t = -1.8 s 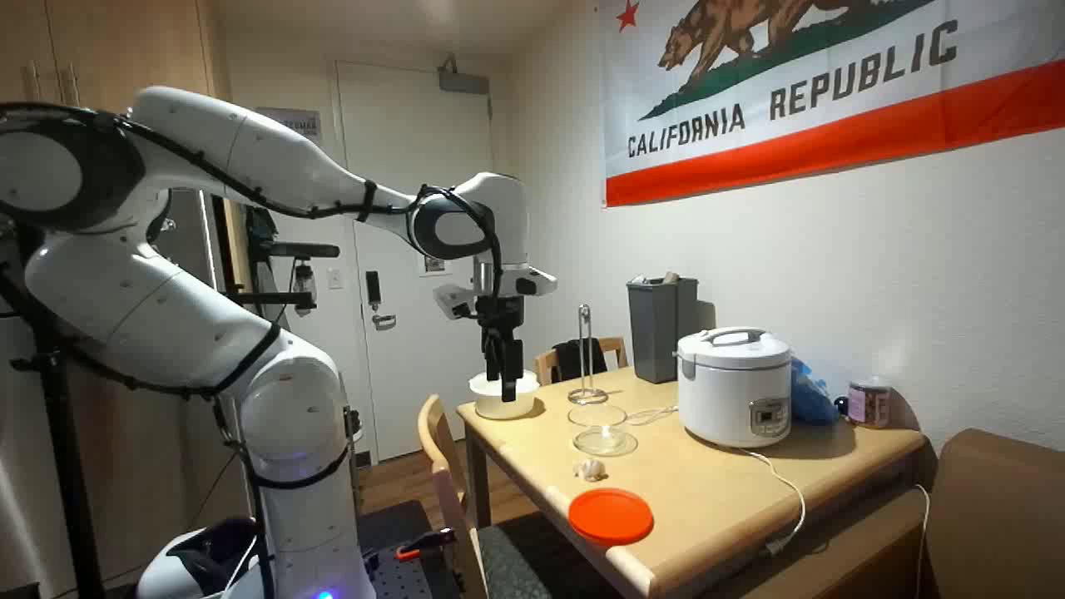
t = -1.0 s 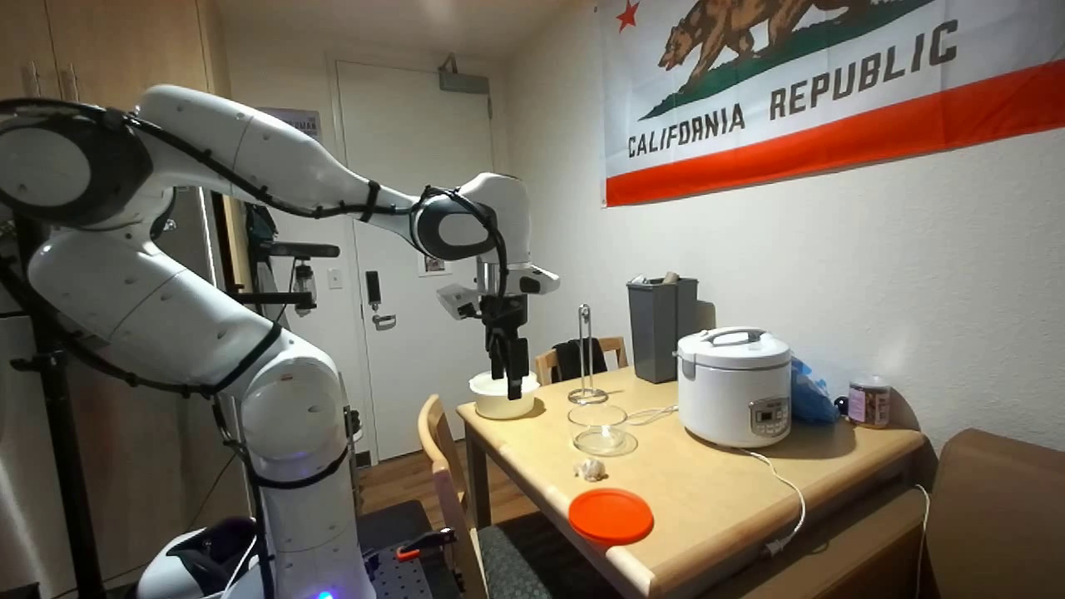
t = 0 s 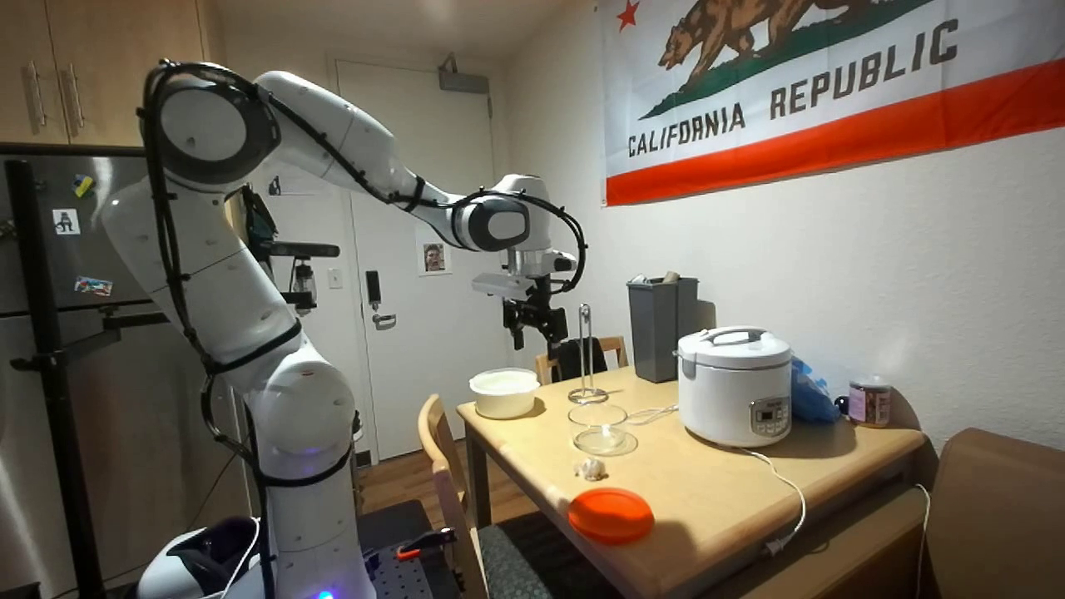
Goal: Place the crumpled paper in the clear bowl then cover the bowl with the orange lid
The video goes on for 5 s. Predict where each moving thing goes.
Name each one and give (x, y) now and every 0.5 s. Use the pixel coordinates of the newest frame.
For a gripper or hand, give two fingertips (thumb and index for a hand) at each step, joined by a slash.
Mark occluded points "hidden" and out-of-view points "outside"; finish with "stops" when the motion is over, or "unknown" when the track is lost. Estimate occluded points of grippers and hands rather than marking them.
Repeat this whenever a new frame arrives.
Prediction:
gripper: (552, 358)/(520, 349) (556, 370)/(524, 361) (560, 404)/(528, 391) (569, 422)/(536, 410) (595, 434)/(562, 421) (595, 438)/(562, 425) (599, 452)/(569, 437) (611, 450)/(583, 434) (609, 462)/(581, 443) (599, 476)/(573, 455) (600, 477)/(575, 455)

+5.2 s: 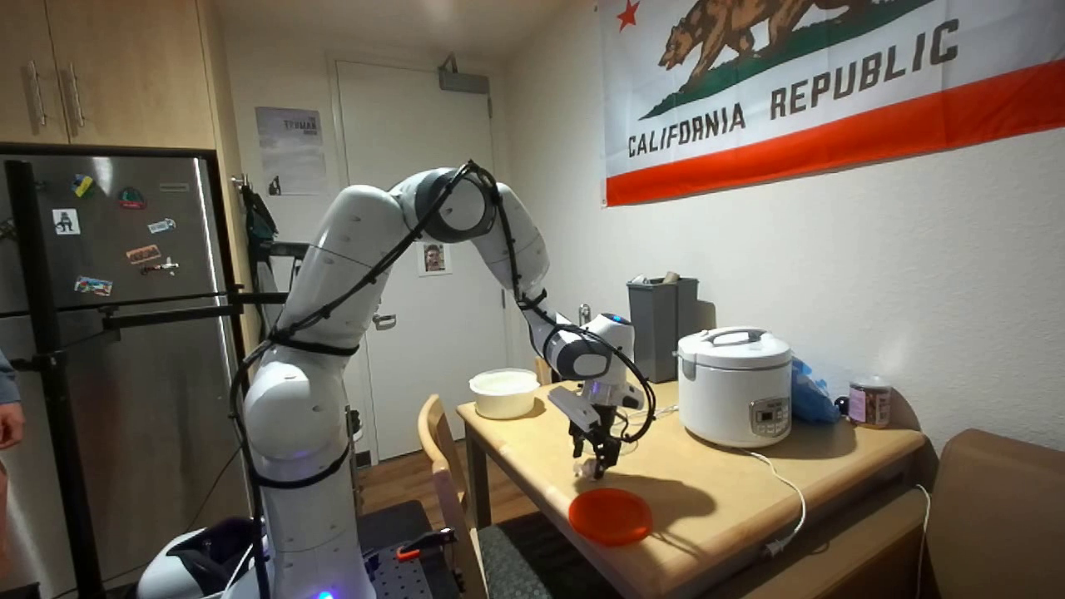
crumpled paper: (589, 471) (589, 469) (591, 466) (591, 463) (591, 463) (591, 463) (591, 463) (589, 462) (591, 461) (596, 438) (595, 418)
gripper: (599, 477)/(578, 457) (596, 476)/(585, 465) (596, 469)/(587, 461) (595, 438)/(586, 431) (602, 433)/(580, 420) (598, 453)/(576, 438) (599, 467)/(577, 451) (594, 476)/(578, 463) (594, 470)/(584, 463) (600, 450)/(589, 442) (606, 417)/(594, 410)

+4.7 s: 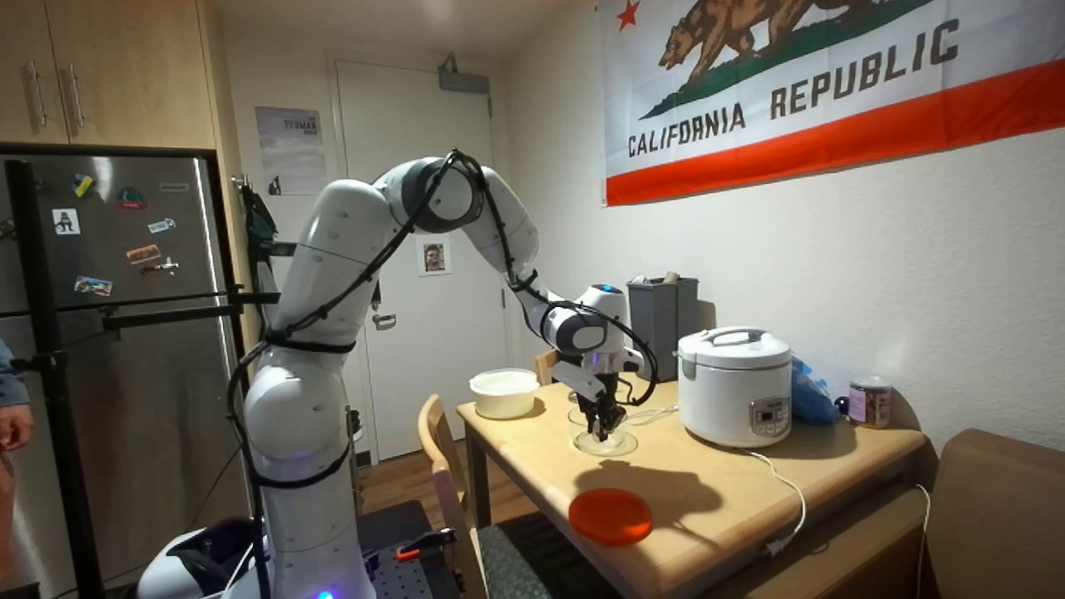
crumpled paper: (597, 431) (593, 411) (590, 392) (594, 413) (599, 439) (599, 439) (599, 439) (599, 439) (599, 439) hidden hidden
gripper: (603, 440)/(592, 432) (606, 406)/(593, 400) (596, 395)/(584, 391) (598, 407)/(585, 403) (600, 415)/(578, 404) (567, 443)/(550, 419) (544, 468)/(537, 436) (546, 463)/(540, 432) (562, 467)/(561, 433) (564, 487)/(572, 451) (558, 515)/(575, 478)

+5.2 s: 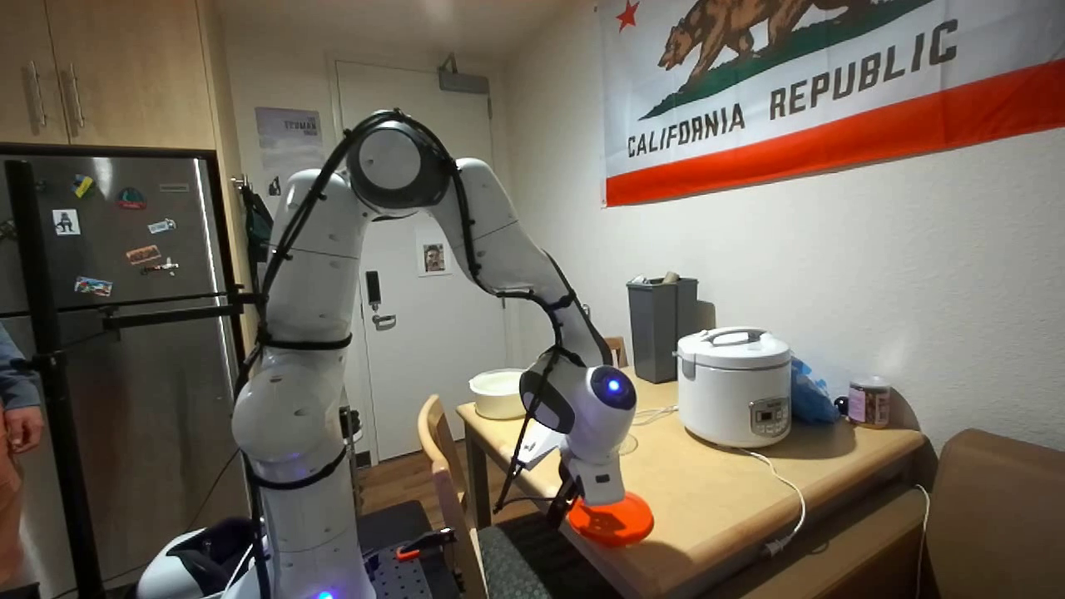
orange lid: (611, 516) (611, 516) (612, 511) (614, 504) (619, 479) (616, 449) (606, 404) (587, 389) (585, 390) (586, 387) (585, 372)
gripper: (556, 526)/(577, 489) (563, 540)/(585, 501) (575, 529)/(585, 510) (584, 514)/(588, 507) (594, 486)/(596, 481) (595, 457)/(596, 452) (587, 413)/(587, 408) (570, 390)/(569, 387) (568, 390)/(568, 388) (568, 389)/(568, 387) (569, 371)/(568, 369)

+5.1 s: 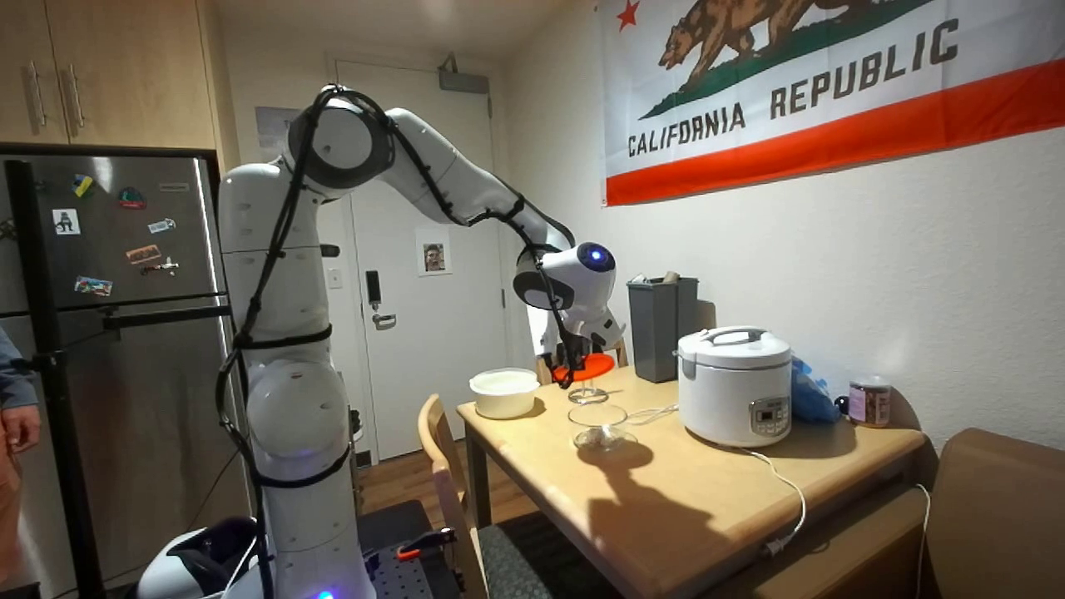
orange lid: (584, 368) (586, 377) (587, 389) (590, 390) (591, 391) (591, 393) (595, 394) (597, 398) (597, 403) stops
gripper: (568, 369)/(568, 367) (572, 378)/(572, 376) (575, 392)/(575, 389) (579, 391)/(579, 389) (579, 393)/(579, 391) (581, 397)/(580, 395) (587, 397)/(587, 394) (589, 407)/(589, 404) (588, 410)/(588, 408) (588, 416)/(588, 414) (588, 419)/(589, 417)

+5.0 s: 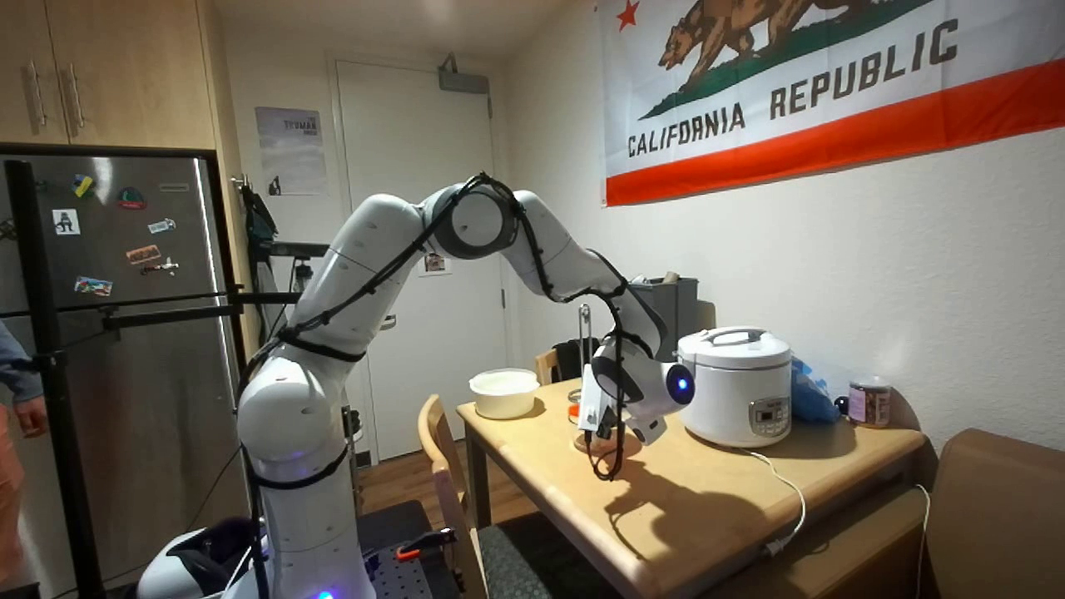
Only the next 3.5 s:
human hand: (45, 428)/(35, 434) (45, 429)/(34, 436) (44, 432)/(32, 439) (34, 443)/(22, 450) (30, 450)/(19, 457) (21, 456)/(9, 463) outside outside
gripper: (588, 419)/(589, 417) (589, 423)/(590, 414) (594, 436)/(596, 406) (592, 429)/(593, 393) (571, 410)/(568, 374) (546, 401)/(539, 370) (536, 402)/(528, 376) (539, 405)/(529, 382)

